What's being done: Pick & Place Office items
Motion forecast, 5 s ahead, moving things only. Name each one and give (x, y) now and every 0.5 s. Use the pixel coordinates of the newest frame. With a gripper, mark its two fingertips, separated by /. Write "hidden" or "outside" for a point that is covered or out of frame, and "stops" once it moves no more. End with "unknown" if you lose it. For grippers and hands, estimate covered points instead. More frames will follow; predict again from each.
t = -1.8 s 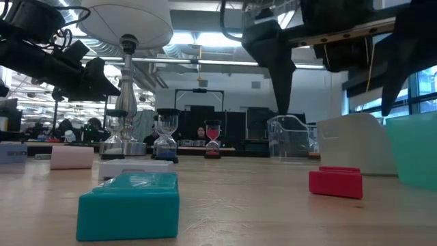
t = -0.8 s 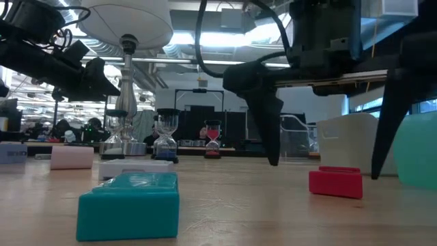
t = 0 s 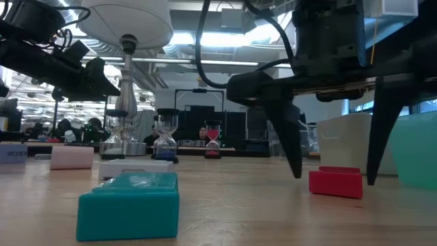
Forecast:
small red box: (335, 182) (327, 180) (324, 169) (343, 123) (362, 77) (377, 40) hidden hidden hidden hidden hidden
robot's right gripper: (299, 175)/(367, 182) (314, 176)/(350, 180) (310, 197)/(359, 203) (304, 182)/(343, 186) (306, 86)/(336, 86) (395, 54)/outside outside outside outside (433, 101)/outside outside/(411, 5)

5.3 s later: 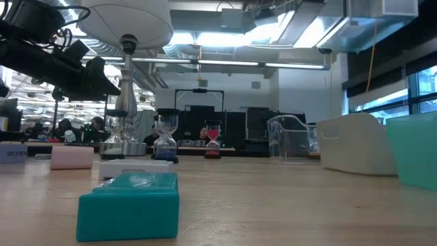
robot's right gripper: outside outside (275, 8)/(298, 29) outside/(217, 8) (178, 35)/(198, 55) (189, 67)/(211, 82) (207, 85)/(230, 97) (198, 97)/(221, 109) (196, 114)/(219, 127) (201, 123)/(227, 134) (205, 125)/(228, 132)

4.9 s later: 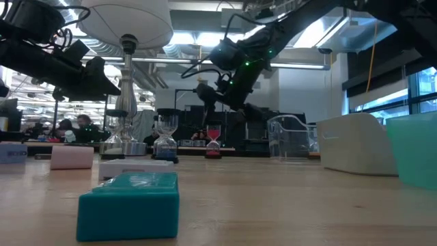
hourglass with red sand: (213, 139) (214, 139) (214, 139) (214, 139) (214, 139) (215, 139) (220, 123) (252, 113) (299, 142) (314, 150) (314, 150)
robot's right gripper: (204, 125)/(228, 133) (208, 138)/(225, 143) (208, 136)/(221, 140) (204, 131)/(222, 137) (202, 128)/(224, 135) (204, 128)/(222, 134) (205, 116)/(218, 121) (240, 68)/(253, 73) (281, 70)/(297, 71) (282, 68)/(297, 69) (260, 65)/(272, 67)

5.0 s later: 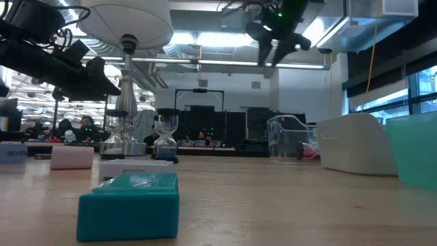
robot's left gripper: (107, 99)/(121, 94) (107, 99)/(121, 94) (107, 99)/(121, 94) (108, 98)/(121, 93) (117, 84)/(128, 68) (109, 83)/(122, 69) (134, 72)/(143, 56) (152, 91)/(162, 87) (156, 96)/(161, 91) (127, 111)/(129, 105) (121, 113)/(122, 110)
robot's right gripper: (260, 65)/(272, 67) (224, 34)/(233, 42) (221, 28)/(230, 36) (220, 22)/(228, 30) (211, 36)/(220, 45) (209, 42)/(219, 50) (206, 48)/(216, 55) (202, 52)/(212, 59) (203, 55)/(213, 62) stops

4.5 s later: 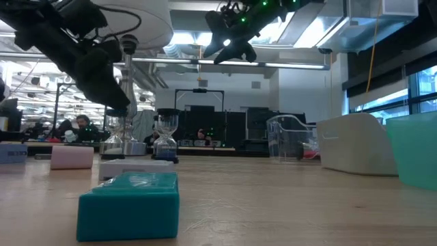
hourglass with white sand: (115, 135) (117, 135) (120, 135) (120, 135) (121, 135) (124, 133) (144, 93) (158, 37) (163, 12) (160, 22) (154, 28)
silver table lamp with white shade: (126, 74) (126, 74) (126, 74) (126, 74) (126, 74) (126, 74) (126, 74) (123, 73) (123, 73) (121, 72) (116, 72)
robot's left gripper: (127, 111)/(129, 105) (121, 113)/(122, 110) (123, 111)/(125, 109) (122, 112)/(123, 110) (120, 121)/(122, 119) (125, 121)/(128, 120) (147, 85)/(152, 80) (148, 28)/(153, 21) outside (150, 12)/(154, 3) (145, 22)/(148, 8)
robot's right gripper: (204, 56)/(214, 63) (205, 57)/(215, 63) (205, 57)/(215, 63) (205, 57)/(215, 63) (205, 57)/(216, 63) (205, 57)/(215, 63) (205, 56)/(215, 63) (193, 29)/(199, 45) outside/(196, 23) stops

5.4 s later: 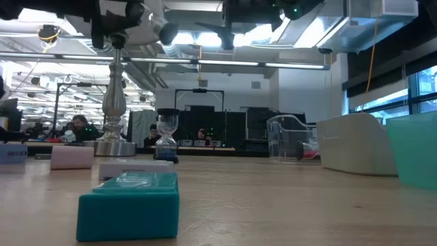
hourglass with white sand: (155, 20) hidden hidden hidden hidden hidden hidden hidden hidden hidden (341, 87)
robot's left gripper: (143, 19)/(145, 0) outside outside outside outside outside outside outside outside outside outside
robot's right gripper: outside/(194, 22) outside outside outside outside outside outside outside outside/(228, 18) (305, 69)/(313, 73) (334, 71)/(342, 72)

